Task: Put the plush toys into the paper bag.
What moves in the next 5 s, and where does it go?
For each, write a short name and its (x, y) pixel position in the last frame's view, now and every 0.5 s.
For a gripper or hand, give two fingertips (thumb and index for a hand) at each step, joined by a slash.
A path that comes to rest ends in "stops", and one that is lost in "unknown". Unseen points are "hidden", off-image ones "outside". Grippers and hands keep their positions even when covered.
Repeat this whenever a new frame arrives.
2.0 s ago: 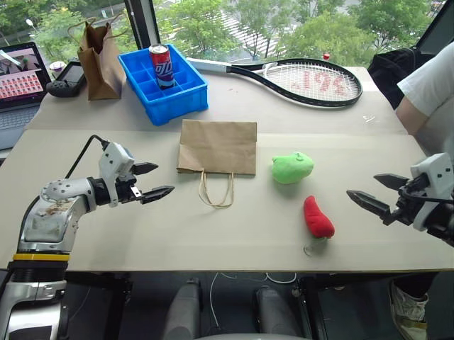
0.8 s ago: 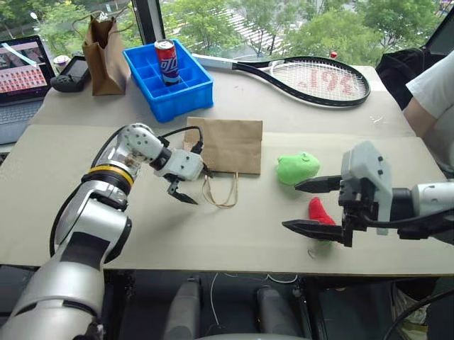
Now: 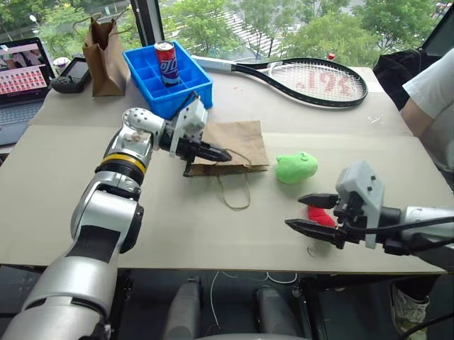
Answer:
brown paper bag: (228, 149) (231, 159) (229, 157) (224, 156) (216, 141) (216, 155) (222, 150) (224, 153) (225, 153) (225, 153) (231, 155)
green plush toy: (296, 168) (289, 166) (291, 166) (289, 166) (288, 166) (289, 166) (291, 166) (286, 168) (276, 165) (260, 159) (248, 160)
left gripper: (231, 159)/(231, 157) (242, 142)/(241, 138) (241, 116)/(239, 113) (232, 69)/(230, 66) (211, 30)/(209, 28) (206, 73)/(204, 70) (228, 93)/(226, 90) (236, 103)/(235, 100) (239, 103)/(237, 100) (244, 102)/(242, 99) (258, 102)/(256, 99)
right gripper: (284, 221)/(297, 200) (250, 177)/(250, 172) (235, 181)/(238, 178) (228, 191)/(232, 186) (234, 189)/(238, 185) (241, 182)/(245, 179) (286, 135)/(306, 126) (285, 157)/(300, 150) (276, 160)/(287, 155) (262, 154)/(273, 147) (243, 157)/(253, 149)
human hand: outside outside outside (28, 112)/(22, 101) outside (2, 128)/(10, 120) (2, 125)/(11, 117) (0, 127)/(6, 120) (9, 123)/(10, 116) (24, 117)/(20, 107) (31, 111)/(38, 97)

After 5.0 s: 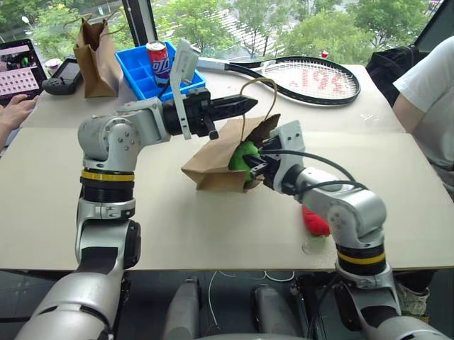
brown paper bag: (231, 155) (236, 161) (238, 166) (238, 168) (234, 167) (230, 166) (220, 163) (215, 172) (219, 168) stops
green plush toy: (248, 160) (246, 165) (245, 174) (246, 175) (243, 174) (240, 172) (238, 169) hidden hidden hidden (231, 175)
red chili pepper plush toy: (316, 219) (318, 219) (319, 220) (330, 219) (294, 193) (259, 167) (245, 157) hidden hidden hidden hidden
left gripper: (258, 102)/(256, 99) (253, 106)/(250, 103) (262, 123)/(260, 120) (266, 125)/(264, 122) (267, 124)/(265, 122) (267, 124)/(265, 121) (266, 126)/(264, 123) (260, 124)/(258, 122) (253, 119)/(251, 116) (248, 118)/(246, 115) (244, 117)/(242, 114)
right gripper: (243, 157)/(253, 149) (238, 169)/(260, 157) (328, 193)/(352, 188) (324, 227)/(336, 219) (288, 197)/(297, 191) (251, 168)/(258, 162) (232, 165)/(237, 158) (224, 176)/(231, 166) (236, 179)/(245, 167) (247, 190)/(257, 174) (259, 201)/(269, 181)
human hand: (31, 111)/(38, 97) (33, 111)/(39, 101) (36, 108)/(35, 99) (19, 124)/(15, 120) outside outside outside outside outside outside outside

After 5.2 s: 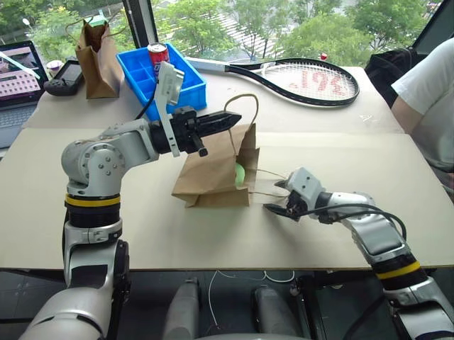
brown paper bag: (219, 168) (224, 161) (230, 152) (232, 165) (231, 168) (230, 168) (230, 167) (231, 167) (236, 168) (253, 166) (259, 173)
green plush toy: (231, 175) (233, 166) (236, 156) (238, 167) (236, 171) (236, 171) (237, 171) hidden hidden hidden hidden
left gripper: (242, 117)/(240, 114) (228, 100)/(227, 97) (212, 80)/(211, 78) (206, 101)/(196, 92) (199, 137)/(187, 116) (198, 177)/(188, 148) (212, 195)/(197, 167) (223, 192)/(208, 170) (223, 181)/(213, 170) (223, 168)/(221, 165) (201, 180)/(197, 170)
right gripper: (263, 205)/(274, 184) (269, 171)/(275, 160) (278, 132)/(281, 127) (278, 136)/(283, 126) (297, 150)/(304, 137) (291, 165)/(296, 157) (245, 175)/(247, 172) (228, 171)/(231, 169) (229, 171)/(232, 169) (272, 174)/(275, 171) (306, 181)/(311, 176)

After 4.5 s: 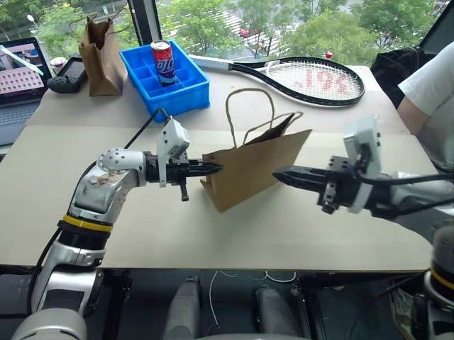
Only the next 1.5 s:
brown paper bag: (253, 166) (259, 173) (265, 179) (271, 185)
left gripper: (223, 168)/(221, 165) (201, 180)/(197, 170) (180, 192)/(173, 175) (161, 207)/(150, 185)
right gripper: (272, 174)/(275, 171) (306, 181)/(311, 176) (340, 187)/(347, 181) (363, 195)/(377, 186)

